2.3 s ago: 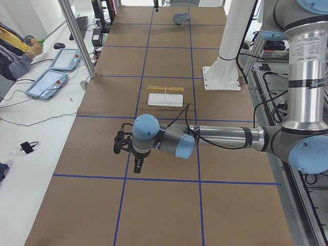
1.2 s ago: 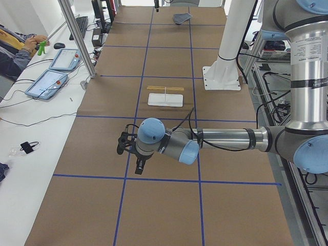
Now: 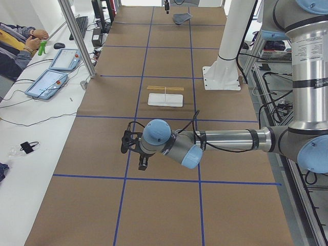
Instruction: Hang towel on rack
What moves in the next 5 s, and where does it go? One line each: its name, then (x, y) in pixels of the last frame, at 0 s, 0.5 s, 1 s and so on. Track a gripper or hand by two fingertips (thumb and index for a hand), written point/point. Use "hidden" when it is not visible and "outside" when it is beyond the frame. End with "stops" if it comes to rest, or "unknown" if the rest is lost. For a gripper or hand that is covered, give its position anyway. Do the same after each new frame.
grey and blue towel: (181, 18) (181, 18) (181, 18) (180, 18) (171, 17) (161, 15) (152, 16) (143, 24) (135, 31) (135, 35) (135, 39)
hand on the left: (45, 37)/(49, 36) (45, 32)/(49, 35) (44, 32)/(48, 36) (43, 36)/(46, 39) (40, 36)/(43, 39) (37, 37)/(41, 40) (36, 37)/(39, 40) (37, 38)/(40, 41) stops
robot's left gripper: (141, 164)/(144, 146) (137, 166)/(140, 148) (136, 166)/(140, 147) (136, 165)/(139, 147) (135, 165)/(138, 147) (134, 164)/(137, 145) (130, 159)/(134, 141) (117, 134)/(119, 117) (119, 95)/(116, 81) (130, 73)/(125, 60) (144, 61)/(141, 48)
robot's right gripper: (168, 15)/(167, 12) (174, 15)/(173, 11) (176, 16)/(176, 13) (177, 17)/(177, 15) (176, 16)/(176, 16) (166, 10)/(166, 10) (149, 9)/(149, 9) (138, 19)/(138, 19) (133, 23)/(133, 23) (134, 29)/(134, 29) (134, 31)/(134, 31)

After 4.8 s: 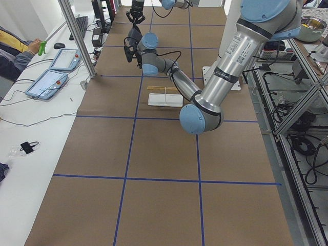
grey and blue towel: (134, 37) (135, 41) (136, 43) (136, 42) (135, 42) (136, 43) (137, 44) (137, 45) (138, 46) (139, 49) (143, 65)
robot's left gripper: (139, 65)/(135, 52) (146, 56)/(144, 43) (146, 52)/(142, 39) (149, 51)/(143, 38) (146, 52)/(143, 39) (143, 52)/(146, 39) (141, 51)/(147, 40) (142, 54)/(147, 43) (143, 51)/(145, 46) (144, 49)/(144, 49) (145, 55)/(145, 55)
robot's right gripper: (134, 30)/(134, 30) (133, 33)/(134, 33) (133, 33)/(134, 33) (133, 33)/(133, 33) (133, 33)/(133, 33) (133, 33)/(133, 33) (135, 34)/(135, 34) (136, 35)/(137, 35) (137, 36)/(137, 36) (137, 36)/(138, 36) (135, 32)/(145, 35)

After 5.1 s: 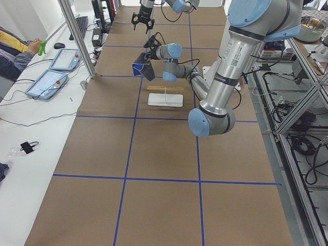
grey and blue towel: (143, 68) (145, 69) (147, 71) (147, 76) (149, 80) (151, 83) (153, 84) (156, 84) (157, 87) (158, 91) (159, 92)
robot's left gripper: (145, 55)/(145, 55) (146, 59)/(146, 59) (147, 63)/(147, 63) (149, 68)/(149, 68) (150, 72)/(150, 72) (154, 84)/(154, 84) (157, 87)/(157, 87) (158, 78)/(158, 78) (160, 86)/(161, 86) (161, 90)/(161, 90) (162, 92)/(162, 92)
robot's right gripper: (135, 32)/(146, 35) (136, 32)/(148, 35) (136, 32)/(148, 35) (137, 32)/(149, 35) (141, 32)/(152, 34) (146, 31)/(155, 30) (148, 30)/(156, 27) (149, 30)/(156, 27) stops

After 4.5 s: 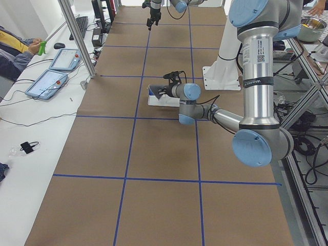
robot's left gripper: (161, 90)/(161, 90) (162, 92)/(162, 92) (158, 94)/(166, 91) (157, 98)/(169, 94) (155, 104)/(166, 98) (143, 117)/(151, 107) (134, 132)/(139, 120) (134, 138)/(138, 124) (139, 137)/(141, 122) (139, 138)/(141, 123) (136, 148)/(141, 134)
robot's right gripper: (150, 32)/(157, 27) (150, 32)/(156, 27) (150, 32)/(156, 27) (149, 32)/(156, 27) (149, 32)/(155, 27) (147, 29)/(152, 23) (146, 27)/(151, 21) (149, 22)/(151, 15) (155, 17)/(155, 12) (160, 15)/(159, 10) (162, 14)/(160, 10)

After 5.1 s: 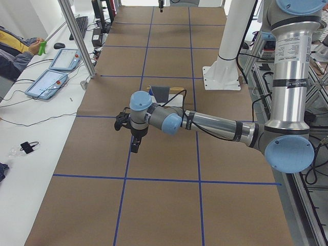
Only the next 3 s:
robot's left gripper: (136, 150)/(141, 136) (137, 156)/(143, 142) (138, 156)/(143, 141) (143, 158)/(146, 142) (142, 160)/(144, 143) (137, 164)/(140, 148) (137, 164)/(140, 148)

